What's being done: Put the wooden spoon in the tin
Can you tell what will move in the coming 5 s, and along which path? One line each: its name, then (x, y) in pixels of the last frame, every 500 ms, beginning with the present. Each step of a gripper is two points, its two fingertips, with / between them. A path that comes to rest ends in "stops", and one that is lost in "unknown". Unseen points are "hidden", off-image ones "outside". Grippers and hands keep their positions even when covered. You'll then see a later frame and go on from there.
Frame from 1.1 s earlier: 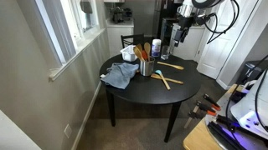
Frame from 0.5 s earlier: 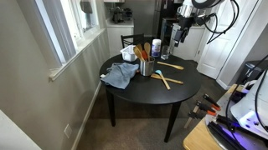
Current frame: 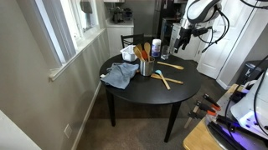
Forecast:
robot gripper: (175, 52)/(183, 50) (167, 58)/(174, 56) (162, 65)/(170, 65) (162, 68)/(170, 68) (160, 71)/(168, 71) (155, 75)/(163, 75) (156, 76)/(163, 76) (157, 77)/(163, 77) (158, 78)/(162, 77) (159, 76)/(162, 76) (161, 73)/(164, 72)

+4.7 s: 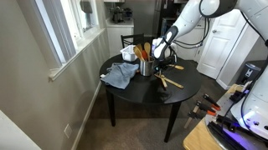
wooden spoon with light blue head: (161, 77) (166, 74) (166, 67) (165, 62) (161, 58) (157, 54) (154, 51) (151, 48) (149, 46) (148, 49) (149, 52)
robot gripper: (159, 75)/(162, 74) (163, 72)/(166, 71) (164, 65)/(167, 65) (163, 60)/(166, 59) (159, 56)/(162, 55) (155, 52)/(158, 52) (152, 49)/(155, 49) (150, 47)/(153, 47) (147, 45)/(150, 45) (146, 48)/(150, 48) (145, 51)/(150, 52)

